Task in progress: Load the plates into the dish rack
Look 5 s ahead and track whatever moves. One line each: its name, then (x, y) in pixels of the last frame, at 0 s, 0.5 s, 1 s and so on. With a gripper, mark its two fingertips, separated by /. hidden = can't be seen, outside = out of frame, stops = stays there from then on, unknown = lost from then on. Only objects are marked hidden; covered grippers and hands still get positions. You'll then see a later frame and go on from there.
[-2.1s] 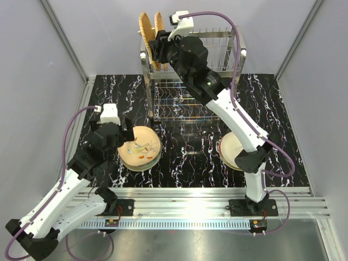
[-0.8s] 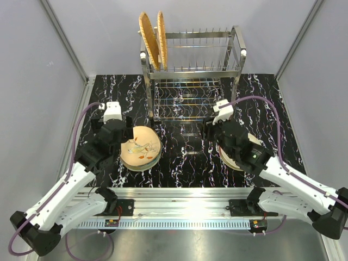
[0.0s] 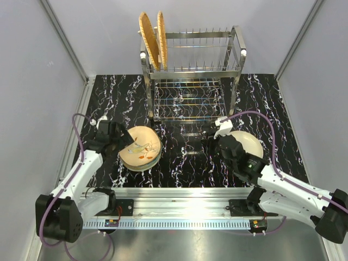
robot's left gripper: (116, 150)/(131, 140) (119, 155)/(131, 145) (120, 156)/(130, 147) (119, 155)/(128, 146) (120, 156)/(128, 148) (121, 156)/(127, 150) (121, 157)/(128, 151) (122, 157)/(129, 151) (124, 156)/(130, 150) (127, 155)/(131, 150) (128, 154)/(131, 150)
robot's right gripper: (202, 140)/(206, 139) (202, 142)/(206, 141) (201, 143)/(205, 142) (201, 144)/(204, 143) (201, 144)/(204, 143) (200, 144)/(204, 143) (200, 145)/(204, 144) (200, 145)/(204, 144) (200, 145)/(203, 144) (194, 147)/(199, 145) (178, 147)/(181, 145)

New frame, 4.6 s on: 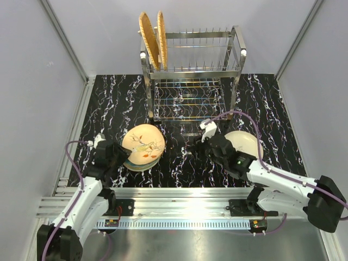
robot's right gripper: (189, 148)/(194, 145) (173, 144)/(176, 142) (163, 143)/(168, 140) (164, 142)/(165, 142) (164, 142)/(165, 141) (160, 145)/(170, 141) (153, 155)/(161, 145) (142, 177)/(146, 163) (137, 166)/(141, 154) (137, 163)/(141, 154) (135, 158)/(137, 154)

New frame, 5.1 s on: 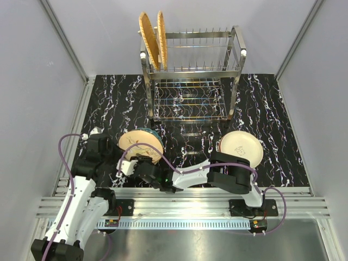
cream plate with bird pattern: (140, 147) (140, 147) (140, 147) (143, 139) (156, 96) (170, 53) (173, 34) (171, 31) (170, 37) stops
robot's left gripper: (125, 153)/(126, 151) (121, 148)/(129, 141) (103, 133)/(117, 123) (90, 129)/(109, 119) (91, 133)/(110, 124) (94, 133)/(113, 124) (95, 133)/(115, 125) stops
robot's right gripper: (135, 158)/(137, 154) (135, 157)/(136, 154) (134, 157)/(136, 153) (137, 146)/(138, 144) (145, 108)/(148, 105) (165, 52)/(169, 50) (171, 29)/(175, 28) (163, 30)/(167, 30) (164, 34)/(168, 34) (165, 34)/(168, 34) (163, 31)/(169, 31)

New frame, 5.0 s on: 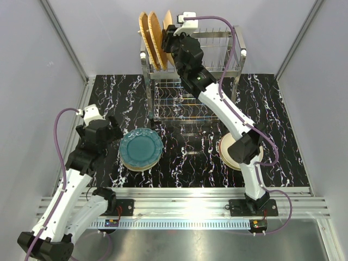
robot's right gripper: (163, 31)/(169, 31) (166, 31)/(171, 31) (169, 31)/(170, 31) (169, 32)/(170, 32) (169, 36)/(170, 36) (167, 37)/(168, 37) (162, 36)/(163, 36) (167, 35)/(171, 35) (163, 36)/(173, 36) (165, 30)/(177, 30) (173, 28)/(185, 28)

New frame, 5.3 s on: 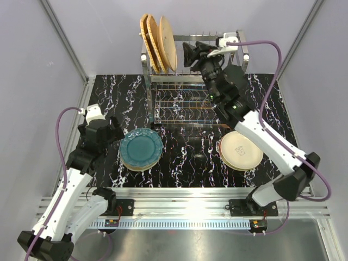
robot's left gripper: (97, 134)/(118, 128) (101, 137)/(121, 130) (115, 150)/(130, 141) (117, 156)/(131, 145) (120, 157)/(131, 149) (126, 155)/(130, 151) (128, 155)/(131, 152) (128, 156)/(131, 153) (129, 157)/(132, 154) stops
robot's right gripper: (184, 43)/(196, 42) (201, 94)/(204, 92) (196, 135)/(198, 133) (187, 142)/(189, 141) (185, 143)/(187, 142) (185, 143)/(186, 142) (176, 152)/(179, 150) (166, 157)/(170, 152) (160, 162)/(166, 155) (156, 163)/(162, 155) (152, 165)/(159, 153)

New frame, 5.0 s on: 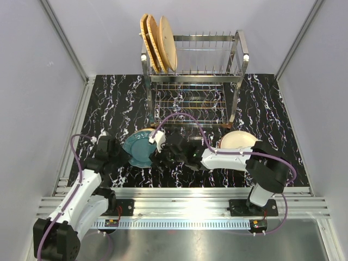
teal scalloped plate: (144, 148) (142, 147) (142, 144) (142, 142) (143, 142) (144, 143) (144, 144) (145, 143) (148, 138) (151, 133) (153, 129)
robot's left gripper: (129, 158)/(131, 156) (127, 152)/(128, 151) (126, 149)/(128, 148) (127, 147)/(128, 146) (127, 143)/(129, 142) (123, 140)/(133, 134) (114, 131)/(128, 123) (105, 129)/(124, 121) (99, 131)/(119, 124) (100, 136)/(119, 129) (100, 136)/(119, 129)
robot's right gripper: (152, 165)/(158, 153) (147, 171)/(153, 155) (141, 162)/(148, 148) (141, 158)/(147, 146) (142, 153)/(144, 148) (143, 153)/(145, 149) (142, 152)/(145, 149) (143, 152)/(145, 149) (147, 143)/(149, 141) (148, 136)/(151, 134) (154, 124)/(157, 122)

